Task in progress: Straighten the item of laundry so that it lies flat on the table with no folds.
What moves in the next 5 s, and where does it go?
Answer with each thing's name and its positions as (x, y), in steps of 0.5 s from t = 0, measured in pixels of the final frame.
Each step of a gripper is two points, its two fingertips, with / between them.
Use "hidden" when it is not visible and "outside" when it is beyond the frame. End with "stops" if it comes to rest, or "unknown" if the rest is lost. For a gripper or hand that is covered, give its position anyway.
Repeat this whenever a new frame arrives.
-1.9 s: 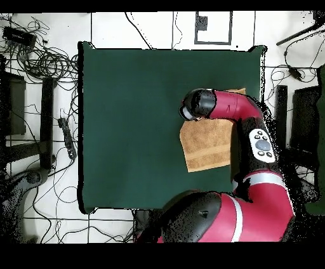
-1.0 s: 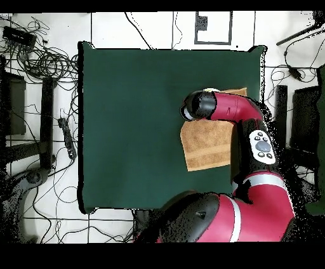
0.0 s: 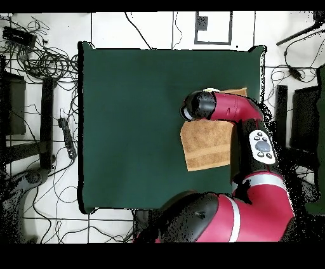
orange towel: (219, 129) (219, 129) (219, 129) (219, 129) (219, 128) (219, 114) (218, 102) (204, 88) (196, 86) (199, 85) (202, 85)
white plate: (211, 104) (211, 104) (211, 103) (211, 103) (213, 102) (224, 87) (230, 75) (203, 60) (186, 60) (191, 60) (197, 62)
gripper: (194, 105)/(199, 112) (194, 105)/(199, 112) (195, 107)/(199, 112) (199, 109)/(199, 109) (200, 107)/(200, 107) (209, 86)/(209, 86) (214, 70)/(214, 70) (186, 62)/(186, 62) (172, 67)/(174, 69) (182, 62)/(185, 71) (187, 65)/(190, 74)

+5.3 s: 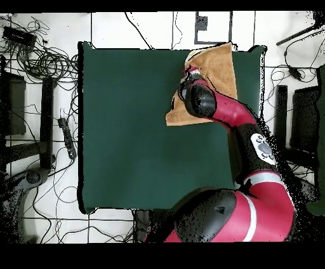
gripper: (193, 67)/(195, 76) (197, 64)/(200, 73) (197, 58)/(199, 68) (197, 64)/(200, 73) (201, 88)/(205, 98) (220, 94)/(223, 103) (228, 97)/(231, 106) (221, 104)/(225, 113) (218, 107)/(221, 116) stops

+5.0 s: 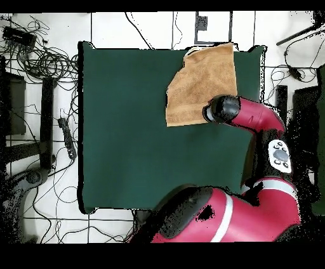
orange towel: (204, 86) (204, 91) (206, 100) (208, 106) (210, 112) (210, 115) stops
white plate: (199, 62) (200, 64) (203, 72) (205, 77) (208, 83) (209, 86) stops
gripper: (218, 108)/(221, 117) (218, 116)/(221, 125) (221, 126)/(223, 135) (223, 131)/(225, 141) (224, 140)/(226, 149) (227, 157)/(229, 167) (226, 167)/(228, 177) (229, 165)/(230, 175) (239, 156)/(239, 166) (245, 140)/(245, 150) (246, 125)/(245, 136)

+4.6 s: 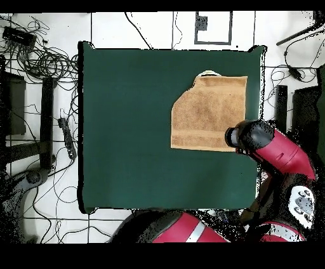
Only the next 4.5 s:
gripper: (246, 137)/(245, 147) (245, 122)/(245, 133) (237, 111)/(238, 122) (232, 110)/(233, 120) (225, 114)/(226, 124) (219, 112)/(221, 122) (213, 108)/(215, 117) (211, 105)/(213, 114) (211, 104)/(213, 114) (216, 105)/(218, 114)

